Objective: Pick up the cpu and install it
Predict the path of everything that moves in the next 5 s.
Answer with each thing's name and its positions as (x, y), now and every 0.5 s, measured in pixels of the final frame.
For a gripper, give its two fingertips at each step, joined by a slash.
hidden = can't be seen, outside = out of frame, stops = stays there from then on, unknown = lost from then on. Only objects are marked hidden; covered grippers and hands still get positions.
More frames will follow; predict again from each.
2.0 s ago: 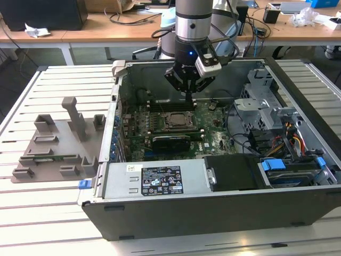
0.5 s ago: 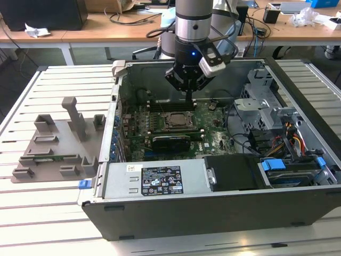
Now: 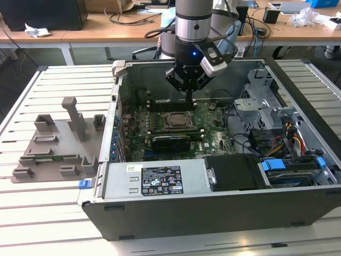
gripper: (191, 102)/(191, 102) (191, 102)/(191, 102) (191, 102)/(191, 102) (191, 102)/(191, 102) (187, 102)/(187, 102) (180, 102)/(180, 102) (172, 101)/(172, 101) (164, 101)/(164, 101) (154, 99)/(154, 99) (156, 97)/(156, 97) (161, 97)/(161, 97)

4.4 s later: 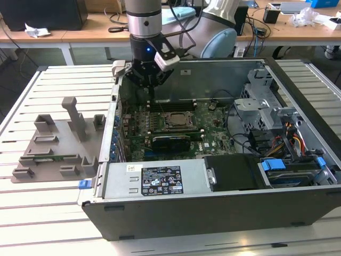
thin metal CPU socket lever: (160, 105) (164, 105) (167, 105) (170, 106) (174, 107) stops
gripper: (155, 97)/(155, 97) (159, 97)/(159, 97) (166, 97)/(166, 97) (169, 98)/(169, 98) (169, 98)/(169, 98) (169, 99)/(169, 99) (172, 103)/(172, 103) (172, 106)/(172, 106) (172, 107)/(172, 107) stops

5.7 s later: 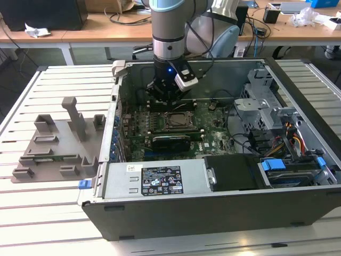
gripper: (172, 111)/(172, 111) (172, 110)/(172, 110) (174, 110)/(174, 110) (178, 110)/(178, 110) (180, 111)/(180, 111) (182, 111)/(182, 111) (184, 111)/(183, 111) (185, 112)/(184, 112) (185, 109)/(185, 109) (186, 112)/(186, 112) (187, 118)/(186, 118)

